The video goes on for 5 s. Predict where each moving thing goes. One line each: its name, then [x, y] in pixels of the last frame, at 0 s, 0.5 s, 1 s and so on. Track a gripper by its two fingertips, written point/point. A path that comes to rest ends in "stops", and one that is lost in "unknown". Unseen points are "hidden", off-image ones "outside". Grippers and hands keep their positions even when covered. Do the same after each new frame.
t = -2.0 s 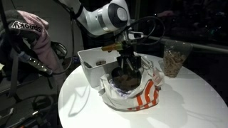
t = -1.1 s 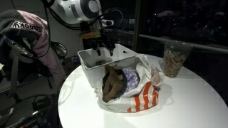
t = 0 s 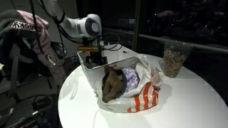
red plush radish with green leaves: [90, 68] hidden hidden [95, 66] [103, 52] [114, 46] [120, 54] [126, 65] [130, 71] stops
gripper: [103, 72]/[92, 71] [100, 78]/[91, 76] [95, 74]/[93, 73] [100, 64]/[98, 63] [110, 47]/[109, 47] [122, 38]/[120, 38] [127, 50]/[126, 50] [134, 64]/[132, 64] [139, 73]/[138, 73] [143, 72]/[139, 72] [138, 47]/[131, 50]

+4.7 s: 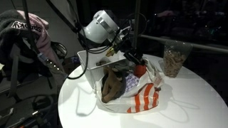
gripper: [144, 64]/[138, 65] [132, 45]/[125, 48] [122, 55]/[116, 54] [120, 62]/[114, 60] [120, 64]/[118, 63] [116, 62]/[116, 62] [117, 62]/[115, 60] [121, 56]/[117, 52] [119, 53]/[113, 52] [113, 64]/[104, 62] [107, 75]/[97, 73]

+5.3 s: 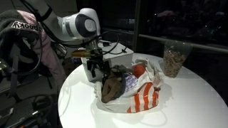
white plastic bag with red logo: [130, 89] [130, 89] [129, 89] [129, 89] [131, 86] [133, 84] [131, 83] [130, 85] stops
red plush radish with green leaves: [131, 70] [131, 70] [130, 70] [130, 71] [137, 72] [145, 72] [142, 72] [139, 72] [137, 73] [135, 73] [134, 72]
brown plush toy: [111, 85] [111, 86] [112, 87] [112, 87] [119, 79] [126, 71] [121, 71] [118, 78] [115, 79] [112, 79] [111, 79]
black bowl: [114, 85] [114, 86] [114, 87] [114, 88] [121, 81] [127, 74] [122, 73] [118, 78] [116, 79] [113, 79] [112, 79]
purple floral cloth: [129, 83] [129, 83] [129, 84] [129, 84] hidden hidden [126, 84] hidden [126, 84] [123, 83] [123, 82]
gripper: [106, 80]/[95, 77] [103, 85]/[91, 82] [104, 88]/[98, 86] [100, 86]/[99, 86] [106, 79]/[105, 78] [114, 66]/[113, 66] [107, 66]/[107, 66] [109, 69]/[105, 68] [111, 71]/[100, 68] [105, 70]/[93, 66] [103, 75]/[92, 71]

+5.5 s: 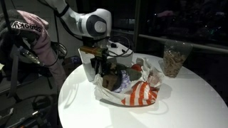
white plastic bag with red logo: [129, 84] [129, 85] [130, 84] [131, 81] [133, 79] [133, 78] [130, 79] stops
red plush radish with green leaves: [134, 72] [134, 72] [136, 72] [140, 72] [144, 72] [143, 70] [136, 67] stops
brown plush toy: [110, 79] [110, 79] [114, 78] [121, 73] [127, 69] [127, 67] [119, 68] stops
black bowl: [112, 79] [112, 79] [115, 78] [121, 75] [126, 73] [126, 71] [119, 71] stops
gripper: [103, 78]/[97, 75] [101, 79]/[101, 79] [104, 72]/[104, 72] [105, 57]/[104, 57] [114, 46]/[114, 46] [109, 54]/[109, 54] [106, 59]/[105, 59] [122, 46]/[113, 46] [135, 48]/[122, 50] [151, 49]/[136, 53] [159, 56]/[144, 59]

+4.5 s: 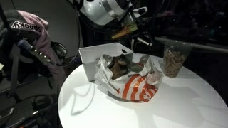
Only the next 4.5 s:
white plastic bag with red logo: [129, 79] [129, 79] [129, 79] [130, 79] [131, 76] [134, 71] [132, 73] stops
red plush radish with green leaves: [135, 66] [135, 66] [135, 66] [135, 66] [135, 64] [134, 61] [133, 63] stops
brown plush toy: [119, 68] [119, 68] [119, 68] [118, 68] [118, 67] [117, 67] [115, 69] stops
gripper: [151, 50]/[137, 53] [160, 57]/[144, 59] [156, 66]/[147, 67] [153, 66]/[153, 66] [158, 53]/[157, 53] [162, 24]/[162, 24] [152, 33]/[152, 33] [151, 38]/[147, 41] [138, 28]/[126, 35] [123, 30]/[110, 35]

